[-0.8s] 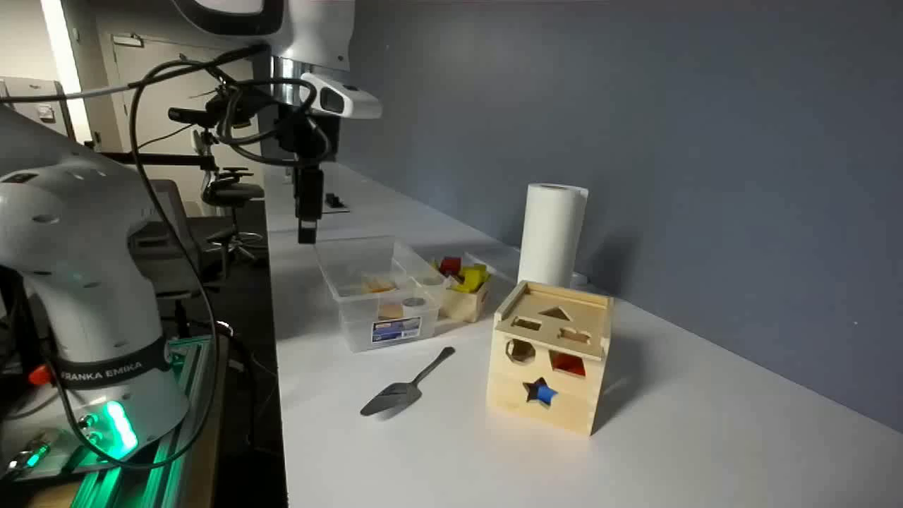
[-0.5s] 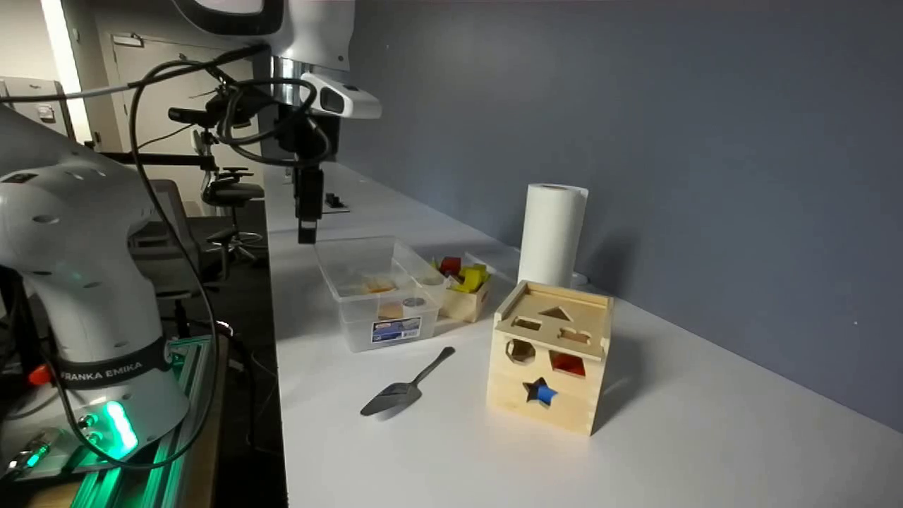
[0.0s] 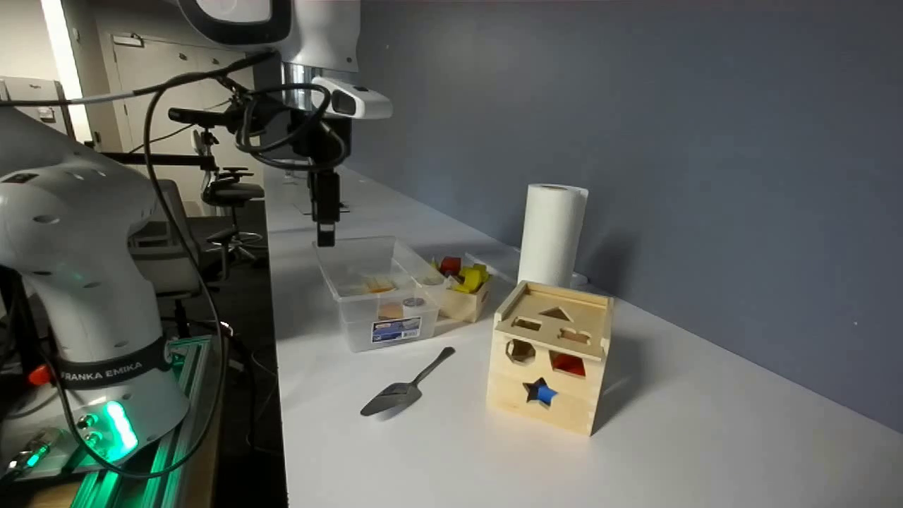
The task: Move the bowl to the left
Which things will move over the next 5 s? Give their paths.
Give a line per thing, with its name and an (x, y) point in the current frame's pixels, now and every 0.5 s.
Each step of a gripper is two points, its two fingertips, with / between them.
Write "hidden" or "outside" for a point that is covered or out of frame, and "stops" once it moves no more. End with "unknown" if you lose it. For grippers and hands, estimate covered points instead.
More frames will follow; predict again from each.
clear plastic container: (378, 292) (378, 292) (378, 292) (378, 292) (376, 290) (367, 282) (358, 274) (350, 269) (343, 263) stops
gripper: (325, 245)/(320, 222) (380, 262)/(367, 241) (414, 286)/(403, 275) (407, 312)/(406, 311) (399, 321)/(399, 320) (396, 305)/(395, 305) (390, 294)/(390, 294) (385, 288)/(385, 287) (385, 279)/(385, 279) (397, 271)/(397, 271) (397, 261)/(397, 261)

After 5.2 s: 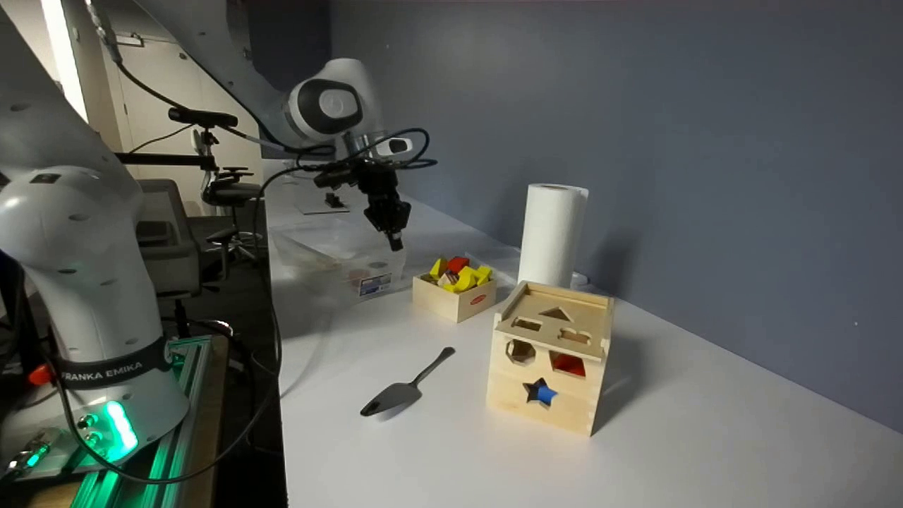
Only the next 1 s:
gripper: (399, 249)/(399, 249) (378, 227)/(378, 227) (332, 215)/(313, 212)

